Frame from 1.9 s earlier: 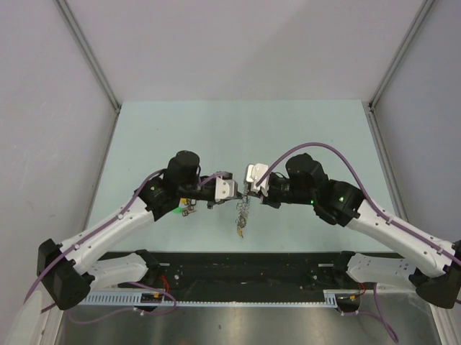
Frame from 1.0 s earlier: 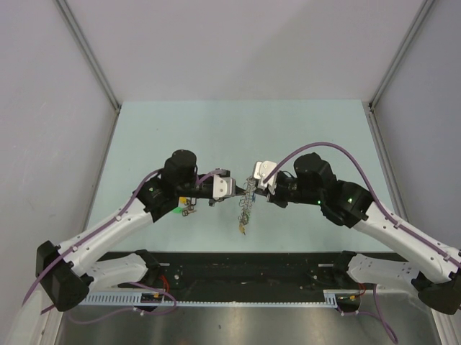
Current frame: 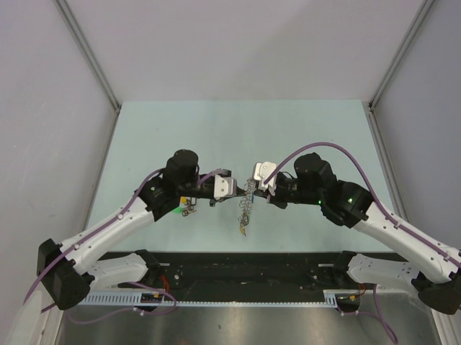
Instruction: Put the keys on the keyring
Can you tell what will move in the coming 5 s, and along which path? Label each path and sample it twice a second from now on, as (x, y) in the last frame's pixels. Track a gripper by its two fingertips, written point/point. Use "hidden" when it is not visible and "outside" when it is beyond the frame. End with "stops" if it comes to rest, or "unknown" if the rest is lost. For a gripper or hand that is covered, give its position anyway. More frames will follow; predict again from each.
robot's left gripper: (247, 194)/(247, 194) (247, 195)/(247, 195) (246, 197)/(246, 197) (246, 198)/(246, 198) (247, 198)/(247, 198) (249, 198)/(249, 198) (250, 200)/(250, 200) (251, 198)/(251, 198) (252, 199)/(252, 199) (252, 199)/(252, 199) (250, 203)/(250, 203)

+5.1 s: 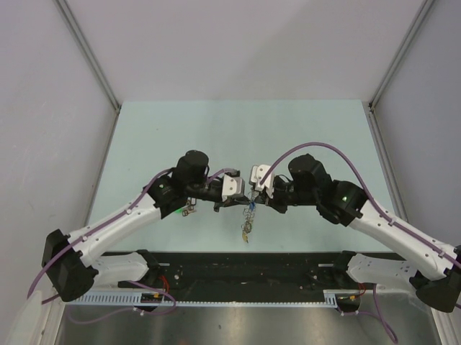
metal keyring with small rings and yellow tag: (249, 213) (249, 213) (252, 210) (256, 207) (256, 207) (256, 208) (256, 208) stops
robot's right gripper: (255, 200)/(255, 200) (254, 202)/(254, 202) (256, 201)/(256, 197) (264, 198)/(265, 195) (262, 198)/(262, 197) (262, 197)/(262, 196) (262, 195)/(262, 194) (261, 197)/(261, 197) (257, 200)/(257, 200) stops

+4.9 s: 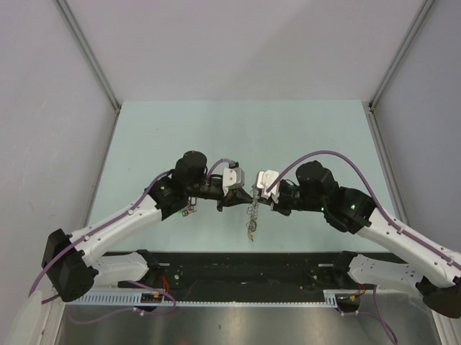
robot's right gripper: (258, 200)/(258, 200) (258, 201)/(258, 201) (265, 194)/(266, 190) (264, 194)/(266, 187) (261, 196)/(261, 194) (260, 196)/(260, 196) (258, 197)/(258, 197) (257, 197)/(257, 197) (257, 197)/(257, 197) (258, 197)/(258, 197) (267, 189)/(268, 183)

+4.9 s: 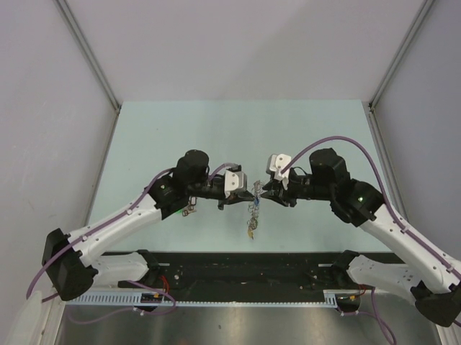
metal keyring with small rings and yellow tag: (254, 206) (250, 206) (247, 205) (248, 205) (250, 205) (251, 204) (250, 202) (250, 200) stops
robot's left gripper: (255, 199)/(255, 199) (256, 198)/(256, 198) (247, 195)/(247, 195) (248, 195)/(248, 195) (250, 196)/(250, 196) (251, 196)/(251, 196) (249, 197)/(249, 197) (251, 195)/(251, 195) (248, 189)/(248, 189) stops
robot's right gripper: (261, 194)/(262, 188) (268, 193)/(269, 187) (260, 193)/(260, 189) (255, 195)/(255, 192) (254, 194)/(254, 194) (255, 194)/(255, 194) (253, 198)/(253, 198) (254, 197)/(254, 197) (260, 192)/(261, 188) (258, 184)/(262, 177) (255, 188)/(257, 181)

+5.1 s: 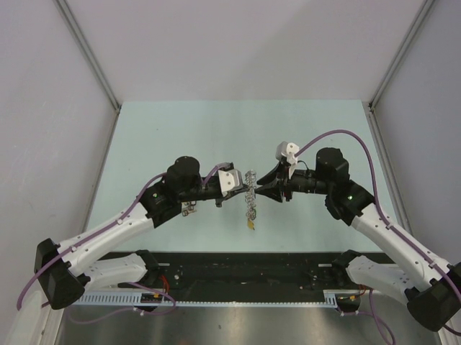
metal keyring with small rings and yellow tag: (251, 198) (251, 199) (251, 199) (249, 201) (251, 201) (251, 203) (251, 204) (254, 210) stops
key with blue tag: (253, 193) (253, 194) (252, 194) (252, 196) (254, 198) (254, 200) (256, 200) (262, 202) (261, 205) stops
robot's left gripper: (249, 188)/(249, 188) (250, 190)/(250, 190) (249, 190)/(249, 190) (248, 191)/(248, 191) (249, 193)/(249, 193) (250, 193)/(250, 193) (249, 192)/(250, 194) (249, 190)/(249, 200) (252, 197)/(253, 203) (253, 201)/(253, 206) (253, 203)/(253, 203)
robot's right gripper: (255, 189)/(257, 182) (254, 190)/(255, 187) (254, 189)/(254, 189) (254, 190)/(254, 190) (253, 192)/(254, 189) (253, 193)/(253, 191) (254, 193)/(254, 193) (256, 196)/(256, 196) (254, 198)/(254, 198) stops

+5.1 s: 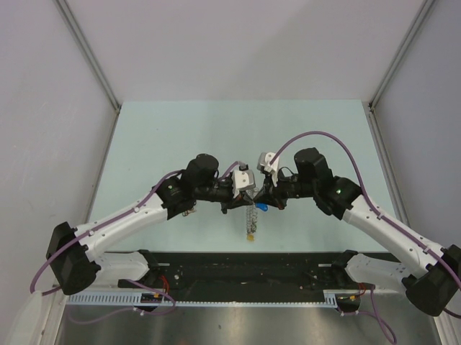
metal keyring with small rings and yellow tag: (252, 212) (251, 208) (252, 208) (255, 207) (258, 205) (259, 207) (260, 211) (261, 211) (261, 211) (261, 211) (264, 213)
robot's left gripper: (253, 203)/(253, 203) (251, 197)/(251, 197) (252, 194)/(252, 194) (258, 190)/(258, 190) (248, 190)/(251, 200) (249, 199)/(253, 209) (258, 194)/(261, 201) (261, 197)/(263, 201) (263, 200)/(263, 200) (262, 201)/(262, 201) (259, 203)/(259, 203)
robot's right gripper: (254, 199)/(254, 199) (260, 194)/(260, 194) (260, 194)/(260, 194) (257, 195)/(257, 195) (261, 192)/(261, 192) (265, 194)/(265, 194) (263, 197)/(263, 197) (263, 198)/(263, 198) (264, 198)/(264, 198) (267, 198)/(267, 198) (270, 201)/(270, 201)

